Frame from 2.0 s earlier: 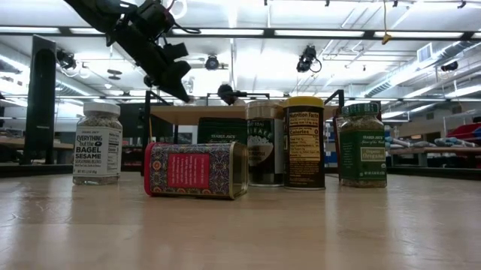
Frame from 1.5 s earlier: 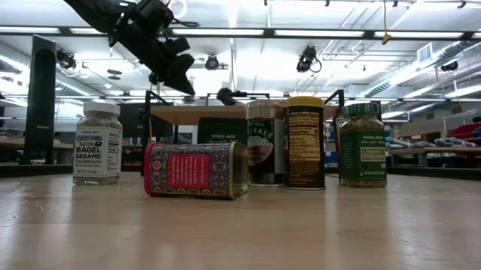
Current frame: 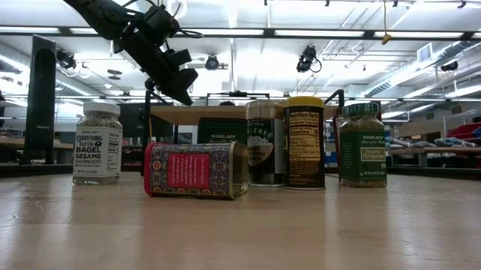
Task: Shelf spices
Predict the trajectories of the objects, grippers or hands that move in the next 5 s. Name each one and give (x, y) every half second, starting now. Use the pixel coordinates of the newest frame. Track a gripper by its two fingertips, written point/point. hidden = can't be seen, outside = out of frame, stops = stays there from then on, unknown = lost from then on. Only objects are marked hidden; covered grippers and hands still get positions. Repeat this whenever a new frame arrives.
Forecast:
robot's left gripper: (191, 104)/(191, 104) (193, 99)/(193, 99) (186, 3)/(186, 2) (189, 45)/(189, 45) (164, 72)/(164, 71) (161, 77)/(161, 77) (136, 101)/(137, 101) (193, 40)/(194, 40) outside (197, 16)/(197, 16) (196, 40)/(197, 40)

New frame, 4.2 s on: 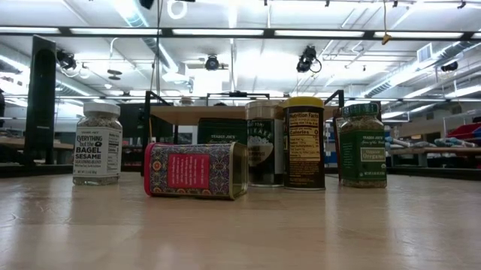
robot's left gripper: outside (197, 31)/(197, 30) (197, 40)/(197, 40) (196, 42)/(196, 42) (177, 41)/(177, 40) (179, 60)/(179, 60) (183, 31)/(183, 31) (176, 45)/(179, 41) (170, 44)/(173, 39) (183, 69)/(181, 63) (208, 98)/(204, 84)
robot's right gripper: outside outside (278, 13)/(278, 13) (241, 29)/(242, 38) (264, 26)/(268, 37) (293, 60)/(293, 62) (287, 52)/(287, 55) (284, 49)/(285, 54) (290, 48)/(288, 56) (294, 29)/(286, 44) (290, 33)/(284, 48)

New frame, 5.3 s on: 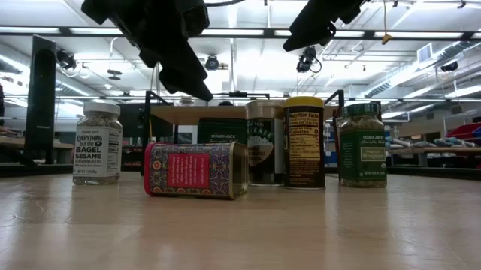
dark green spice tin: (222, 150) (222, 150) (222, 150) (220, 131) (219, 113) (216, 79) (213, 51) (213, 76) (212, 81) (216, 86) (213, 97)
robot's left gripper: (210, 98)/(203, 77) (213, 114)/(208, 97) (216, 143)/(212, 131) (215, 142)/(213, 137) (216, 119)/(215, 117) (216, 74)/(215, 74) (206, 39)/(207, 38) (210, 76)/(209, 75) (206, 80)/(206, 78) (211, 84)/(210, 81) (210, 92)/(209, 90)
robot's right gripper: (291, 32)/(284, 48) (291, 31)/(285, 47) (293, 27)/(286, 44) (291, 25)/(285, 42) (291, 25)/(285, 42) (291, 26)/(285, 42) (291, 21)/(283, 37) (288, 17)/(280, 33) (284, 11)/(277, 28) (282, 7)/(275, 25) (283, 7)/(275, 24)

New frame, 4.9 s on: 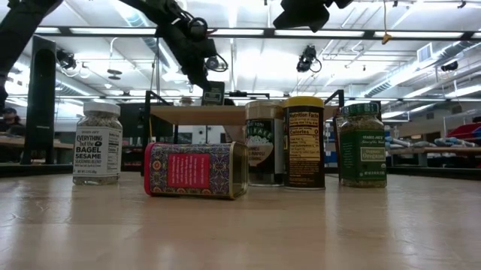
dark green spice tin: (213, 96) (212, 99) (211, 102) (210, 102) (210, 100) (208, 97) (206, 96) (204, 101) stops
robot's left gripper: (210, 92)/(209, 90) (208, 98)/(207, 95) (208, 99)/(207, 96) (206, 100)/(205, 97) (206, 100)/(205, 97) (205, 92)/(204, 89) (204, 94)/(203, 89) (206, 94)/(205, 89) (214, 87)/(213, 82) (216, 63)/(215, 60) (196, 90)/(196, 90)

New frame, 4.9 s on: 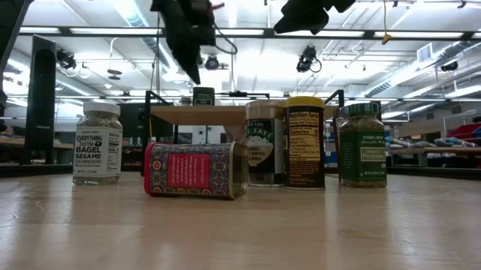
robot's left gripper: (198, 84)/(198, 84) (194, 99)/(194, 99) (194, 99)/(194, 99) (200, 98)/(200, 98) (200, 106)/(200, 106) (217, 46)/(217, 46) (217, 46)/(217, 46) (206, 20)/(206, 20) (191, 23)/(191, 23) (200, 30)/(200, 30) (201, 53)/(200, 46)
robot's right gripper: (283, 13)/(276, 29) (283, 13)/(275, 29) (283, 13)/(275, 28) (283, 13)/(275, 28) (283, 12)/(275, 28) (283, 13)/(275, 28) (274, 8)/(268, 23) outside outside outside outside

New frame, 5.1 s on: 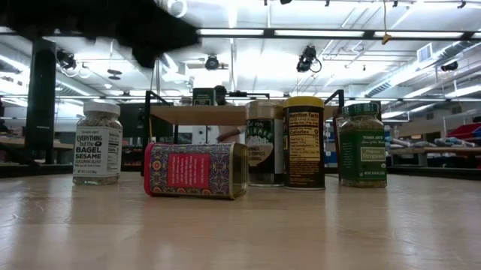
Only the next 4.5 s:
robot's left gripper: (200, 42)/(200, 30) outside (150, 51)/(150, 51) (133, 65)/(126, 60) (178, 32)/(165, 16) (181, 29)/(172, 18) (164, 48)/(155, 42) (182, 27)/(180, 22) (177, 25)/(177, 22) (176, 26)/(175, 24)
robot's right gripper: outside outside outside outside outside (245, 11)/(246, 30) (313, 48)/(309, 61) (310, 59)/(314, 68) (342, 78)/(338, 84) (265, 5)/(265, 38)

